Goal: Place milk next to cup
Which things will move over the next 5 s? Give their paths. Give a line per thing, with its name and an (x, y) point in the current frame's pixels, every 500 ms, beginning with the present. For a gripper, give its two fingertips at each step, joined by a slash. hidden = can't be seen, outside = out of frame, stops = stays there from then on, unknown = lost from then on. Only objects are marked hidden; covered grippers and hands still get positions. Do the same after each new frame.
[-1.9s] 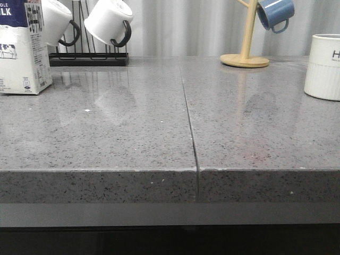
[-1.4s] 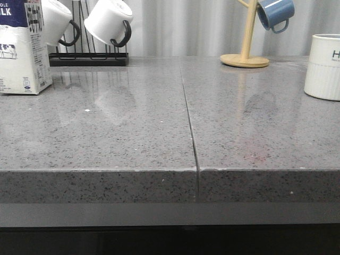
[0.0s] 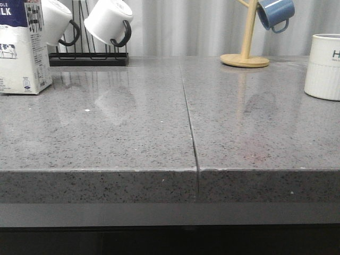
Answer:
white ribbed HOME mug: (335, 67) (335, 67) (335, 67) (335, 67) (335, 67) (330, 58) (326, 50) (321, 41) (237, 39) (192, 60) (190, 69)
robot's right gripper: outside outside outside outside outside outside outside outside (252, 46)/(254, 46) (216, 69)/(218, 69) (213, 72)/(221, 71)

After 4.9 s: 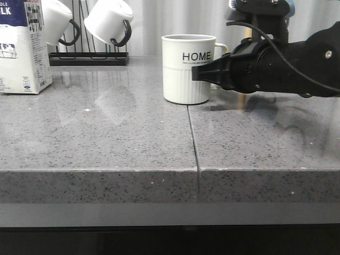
robot's left gripper: outside outside outside outside outside outside outside outside outside outside/(2, 38) outside/(22, 37)
robot's right gripper: (214, 72)/(220, 72) (212, 72)/(221, 72) (233, 63)/(243, 62) (310, 32)/(310, 32) outside outside outside stops

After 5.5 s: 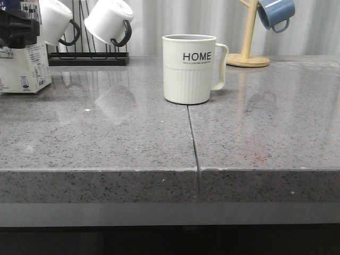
blue and white milk carton: (18, 43) (19, 28) (44, 20) (99, 28) (124, 42) (130, 48) stops
robot's left gripper: outside/(25, 43) outside/(22, 21) outside (93, 16)/(121, 12) (119, 32)/(146, 28) (115, 42)/(157, 36) (101, 41)/(147, 34) outside outside outside outside

